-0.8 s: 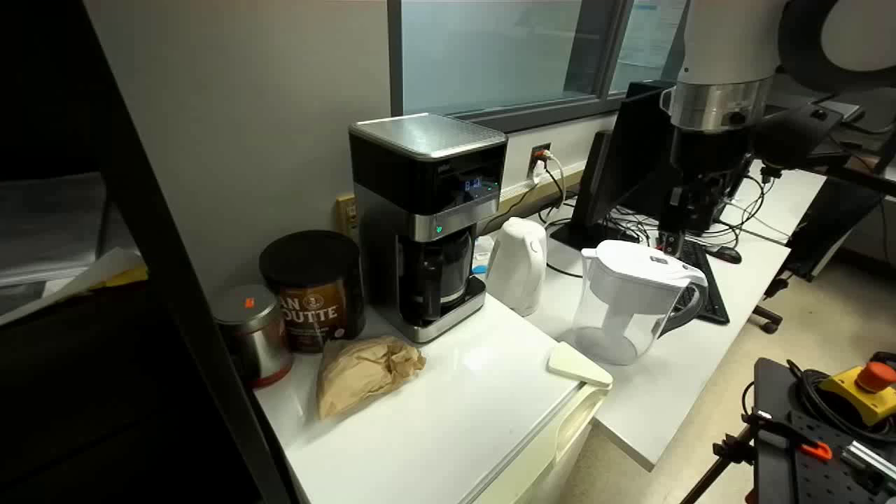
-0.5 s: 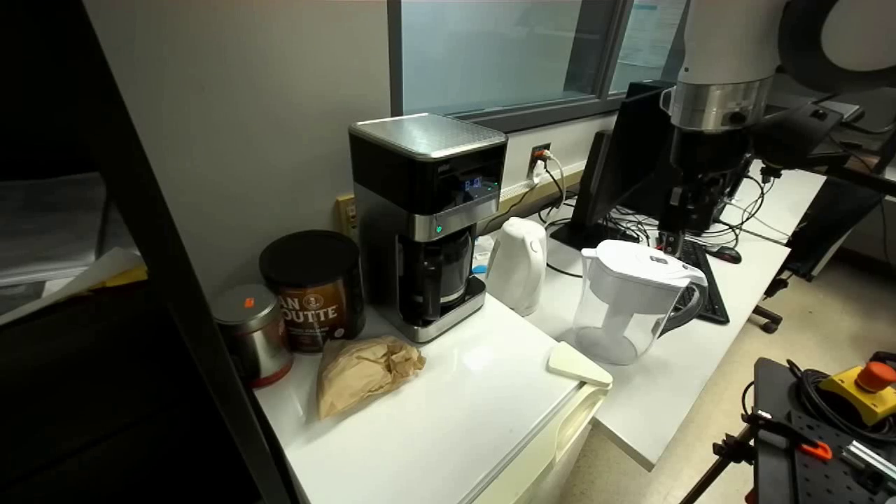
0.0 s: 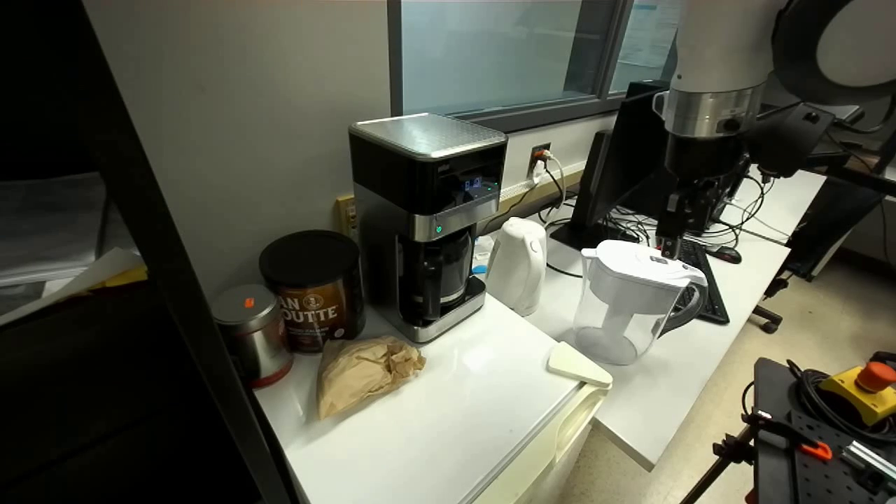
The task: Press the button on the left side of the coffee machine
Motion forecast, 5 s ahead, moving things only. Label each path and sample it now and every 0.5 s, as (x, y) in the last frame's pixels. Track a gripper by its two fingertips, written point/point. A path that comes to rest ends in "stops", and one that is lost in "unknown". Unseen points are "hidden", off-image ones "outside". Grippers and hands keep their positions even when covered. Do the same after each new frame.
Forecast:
gripper: (696, 229)/(669, 257) (647, 220)/(631, 261) (579, 225)/(576, 255) (515, 237)/(515, 237) (474, 239)/(474, 240) (457, 234)/(457, 235) (448, 231)/(448, 233) (443, 233)/(443, 234) (442, 235)/(442, 236) (458, 247)/(458, 248) (490, 263)/(490, 264)

